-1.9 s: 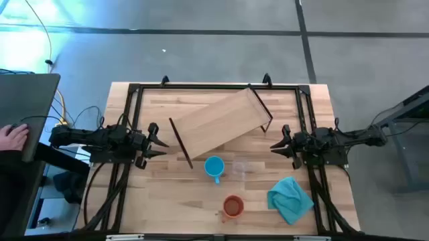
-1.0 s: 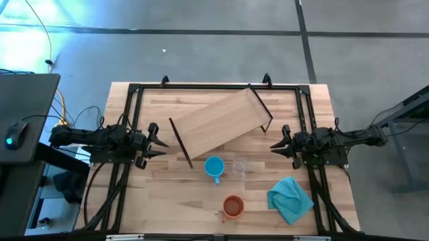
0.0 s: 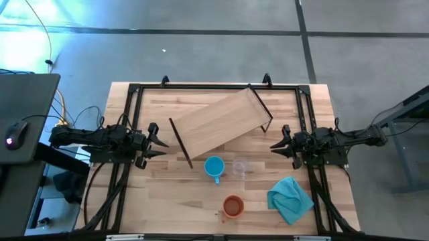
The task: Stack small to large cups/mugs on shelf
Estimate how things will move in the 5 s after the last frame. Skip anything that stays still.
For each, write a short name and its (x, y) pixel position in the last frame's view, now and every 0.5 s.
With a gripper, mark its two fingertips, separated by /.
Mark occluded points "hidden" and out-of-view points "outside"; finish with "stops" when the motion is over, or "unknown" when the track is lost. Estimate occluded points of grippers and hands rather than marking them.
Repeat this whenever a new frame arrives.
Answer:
robot's left gripper: (169, 147)/(167, 153) (169, 147)/(167, 153) (166, 143)/(164, 148) (164, 136)/(161, 140) (164, 145)/(161, 148) (168, 149)/(165, 152) stops
robot's right gripper: (271, 150)/(270, 148) (271, 150)/(270, 148) (271, 150)/(270, 148) (274, 144)/(273, 142) (277, 132)/(276, 131) (274, 135)/(273, 134) (271, 141)/(270, 140) (268, 146)/(268, 146) (268, 146)/(268, 145) (270, 142)/(269, 141) (264, 142)/(263, 141)

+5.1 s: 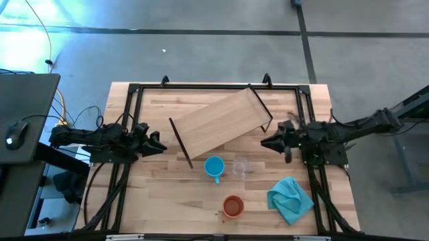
robot's right gripper: (260, 145)/(260, 143) (253, 167)/(254, 166) (249, 184)/(251, 181) (240, 184)/(244, 181) (244, 179)/(248, 175) (243, 178)/(247, 175) (243, 177)/(247, 174) (242, 179)/(246, 176) (243, 179)/(247, 176) (242, 182)/(246, 179) (240, 179)/(245, 176)

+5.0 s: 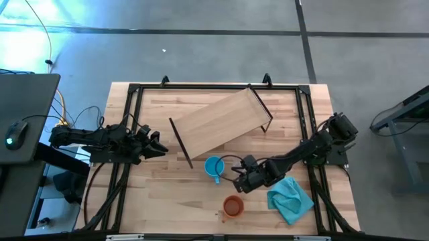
clear plastic cup: (240, 167) (240, 167) (240, 167) hidden hidden hidden (247, 113) stops
robot's right gripper: (240, 179)/(245, 176) (242, 177)/(244, 176) (245, 173)/(245, 173) (252, 160)/(252, 160) (252, 140)/(252, 140) (252, 123)/(252, 123) (254, 115)/(254, 115) (251, 113)/(251, 113) (251, 115)/(251, 115) stops

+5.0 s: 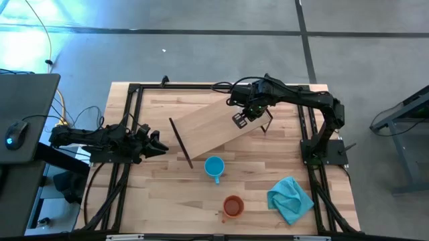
robot's left gripper: (168, 150)/(166, 153) (168, 150)/(166, 153) (168, 150)/(166, 153) (168, 150)/(166, 153) (168, 150)/(166, 153) (168, 150)/(166, 153) (163, 161)/(159, 164) (162, 163)/(158, 164) (165, 158)/(162, 160) stops
robot's right gripper: (249, 117)/(249, 117) (247, 117)/(247, 117) (246, 119)/(247, 118) (247, 118)/(249, 117) (246, 119)/(249, 117) (246, 119)/(252, 115) (252, 134)/(257, 130) (253, 169)/(259, 164) (225, 186)/(232, 183) (213, 189)/(221, 188) (216, 184)/(223, 182)

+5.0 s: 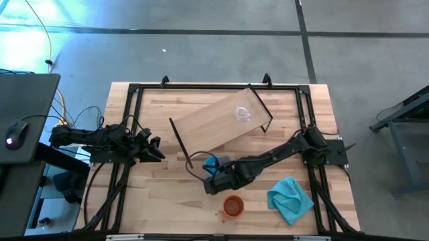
blue mug: (214, 168) (214, 168) (214, 168) (214, 168) (214, 168) (215, 168) (217, 165) (220, 162) (220, 155) (219, 144) (219, 129)
robot's right gripper: (216, 184)/(223, 182) (214, 184)/(221, 182) (214, 184)/(221, 181) (216, 182)/(221, 180) (214, 183)/(219, 181) (217, 183)/(218, 183) (221, 180)/(222, 180) (229, 180)/(230, 179) (228, 174)/(229, 173) (227, 162)/(228, 161) (224, 143)/(225, 142)

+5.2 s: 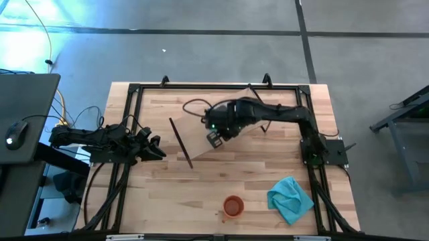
robot's right gripper: (224, 135)/(225, 135) (227, 134)/(228, 134) (228, 134)/(228, 133) (227, 134)/(230, 133) (228, 132)/(230, 130) (226, 133)/(232, 129) (224, 136)/(231, 132) (224, 137)/(231, 133) (224, 133)/(232, 129) (231, 165)/(238, 160) (232, 190)/(240, 186)

